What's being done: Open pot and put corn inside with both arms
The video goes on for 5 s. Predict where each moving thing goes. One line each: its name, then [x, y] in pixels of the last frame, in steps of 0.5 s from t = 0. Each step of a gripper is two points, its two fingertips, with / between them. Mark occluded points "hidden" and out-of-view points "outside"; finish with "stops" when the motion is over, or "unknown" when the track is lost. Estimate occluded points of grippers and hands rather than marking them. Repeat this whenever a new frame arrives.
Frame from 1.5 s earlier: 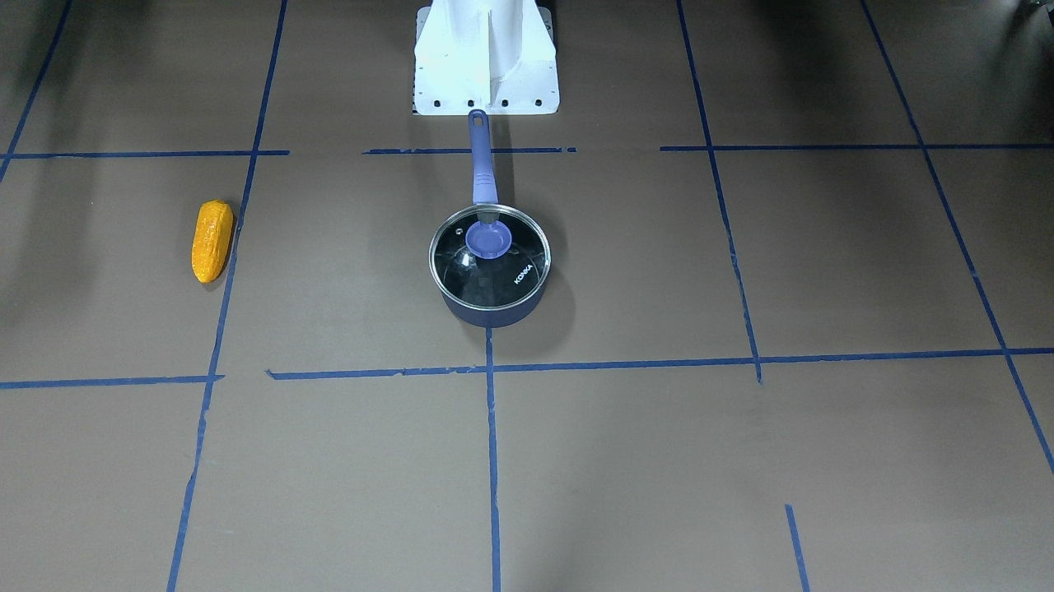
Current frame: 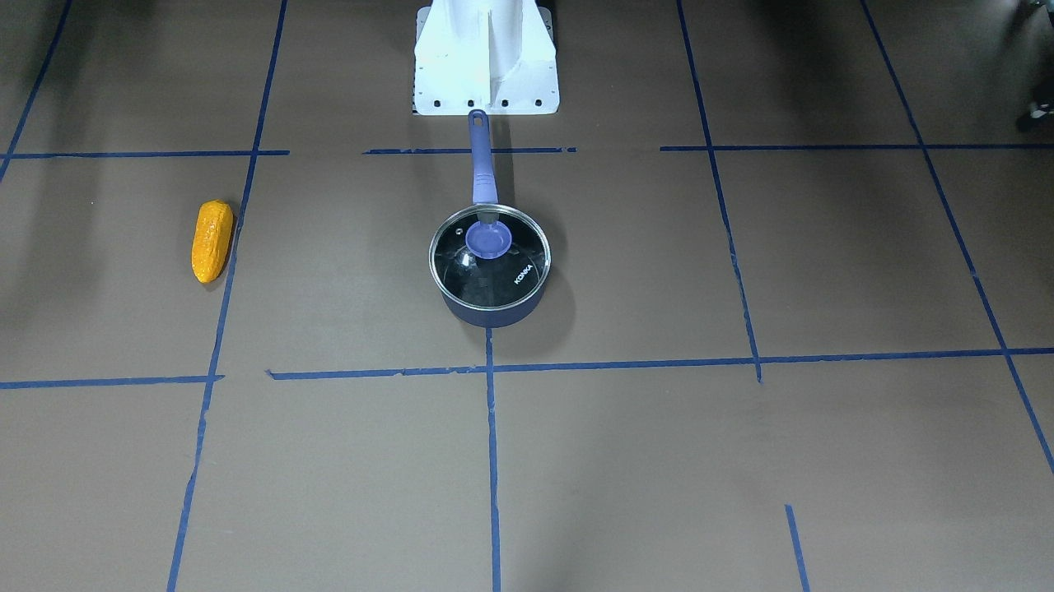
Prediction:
glass lid with blue knob: [489, 257] [489, 257] [489, 257] [489, 257] [489, 257] [489, 257] [489, 257] [489, 257] [515, 244] [542, 232] [587, 233]
robot's left gripper: outside/[1016, 129] [926, 160]/[867, 150] [726, 158]/[663, 152] [606, 173]/[541, 171] [549, 218]/[484, 218] [526, 237]/[462, 242] [522, 250]/[459, 255] [520, 250]/[461, 255] [507, 248]/[464, 251] [516, 222]/[469, 224] [631, 212]/[586, 211]

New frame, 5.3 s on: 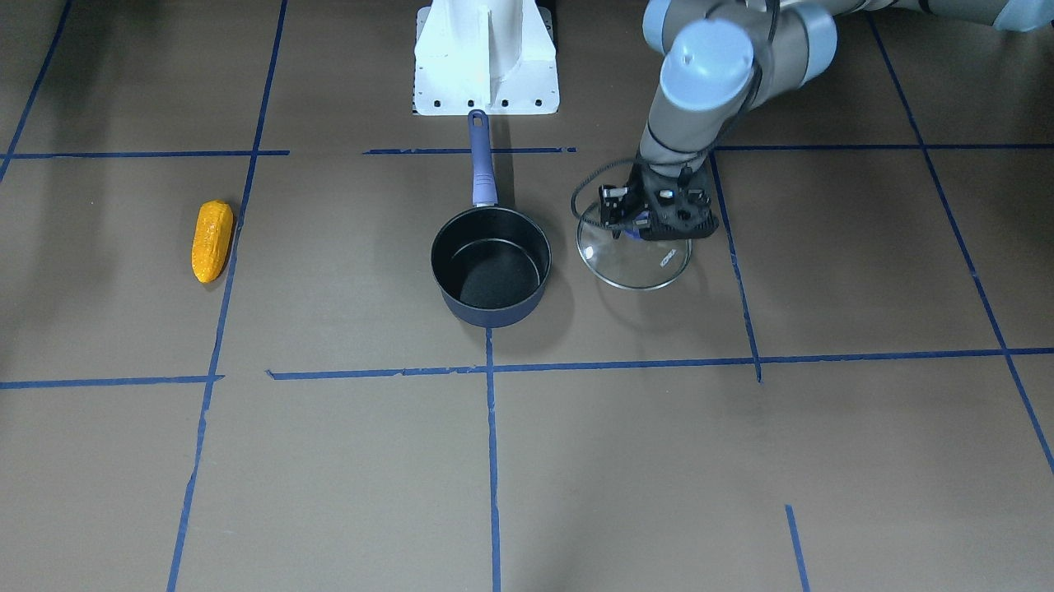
yellow corn cob: [212, 240] [212, 240] [212, 240] [212, 240] [212, 240] [212, 240] [212, 240] [212, 240] [276, 225] [365, 223] [472, 231]
robot's left gripper: [657, 234]/[616, 236] [657, 255]/[618, 258] [667, 251]/[629, 257] [675, 242]/[620, 249] [705, 217]/[648, 224] [749, 198]/[692, 204] [754, 196]/[696, 203] [754, 196]/[696, 202] [759, 195]/[701, 202] [779, 187]/[720, 195] [782, 184]/[723, 192]
robot's right gripper: outside outside outside outside [76, 205]/[11, 211] [196, 228]/[140, 226] [236, 238]/[183, 236] [235, 247]/[197, 245] [262, 227]/[239, 228] [421, 214]/[397, 213] [499, 232]/[474, 229]

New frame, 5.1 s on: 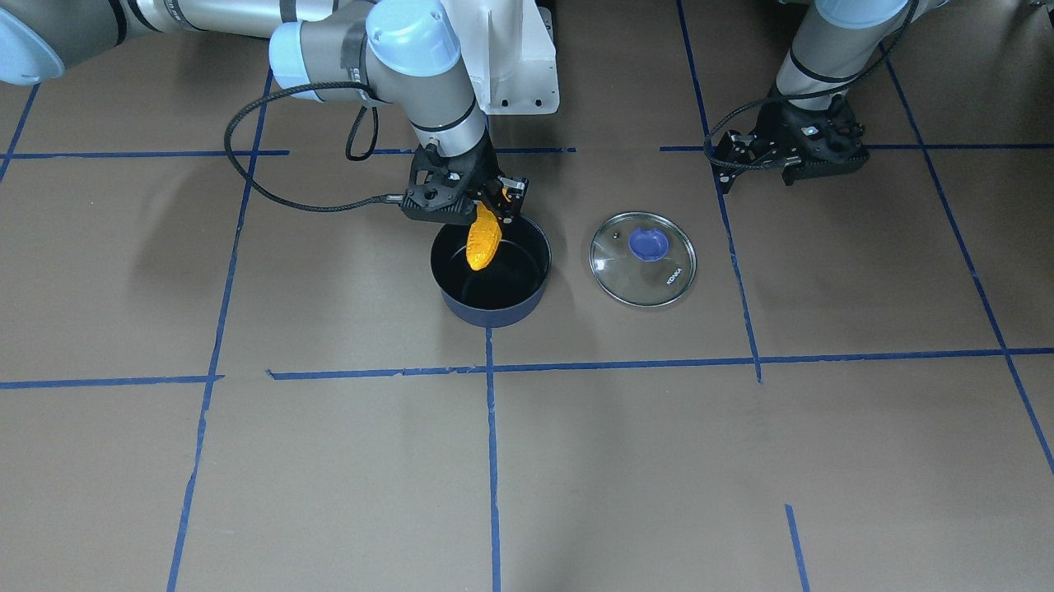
yellow corn cob: [484, 232] [490, 250] [496, 268] stops
robot's left gripper: [782, 184]/[723, 192] [782, 184]/[723, 192] [783, 184]/[725, 192] [857, 177]/[794, 180] [1001, 168]/[931, 161] outside outside outside outside outside outside
robot's right gripper: [501, 233]/[476, 231] [503, 242]/[479, 239] [513, 241]/[460, 235] [379, 239]/[321, 233] [133, 221]/[69, 224] outside outside outside outside outside outside

